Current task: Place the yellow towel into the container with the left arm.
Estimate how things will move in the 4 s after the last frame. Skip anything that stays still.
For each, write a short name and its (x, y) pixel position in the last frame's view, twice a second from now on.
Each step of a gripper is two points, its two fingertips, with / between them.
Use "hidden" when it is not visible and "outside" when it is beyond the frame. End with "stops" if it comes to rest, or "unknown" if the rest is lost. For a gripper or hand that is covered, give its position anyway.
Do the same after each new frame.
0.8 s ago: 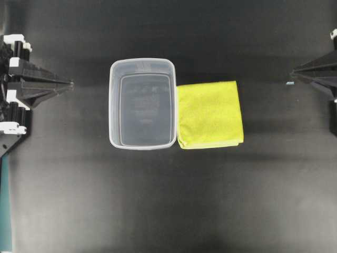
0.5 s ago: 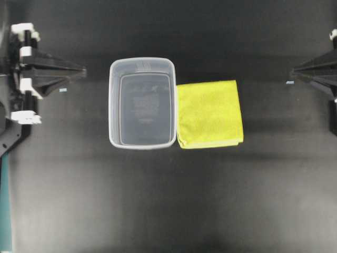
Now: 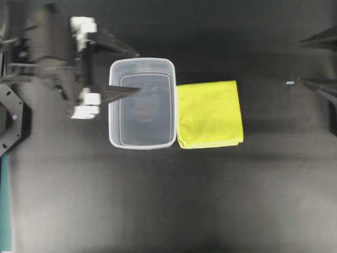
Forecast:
yellow towel: (210, 115) (210, 115) (210, 115) (211, 116) (212, 115) (208, 101) (163, 97) (149, 99) (147, 107)
robot's left gripper: (137, 51)/(140, 92) (194, 61)/(195, 101) (214, 79)/(215, 113) (212, 94)/(212, 125) (218, 114)/(217, 119) (208, 88)/(207, 95) (157, 82)/(156, 88) (148, 89)/(148, 95) (146, 80)/(142, 113)
robot's right gripper: (305, 83)/(303, 39) (327, 73)/(328, 28) (331, 73)/(330, 28) (331, 73)/(330, 29) (331, 72)/(330, 29) (333, 71)/(332, 27) (333, 72)/(331, 28) (332, 72)/(331, 28) (330, 73)/(329, 29)

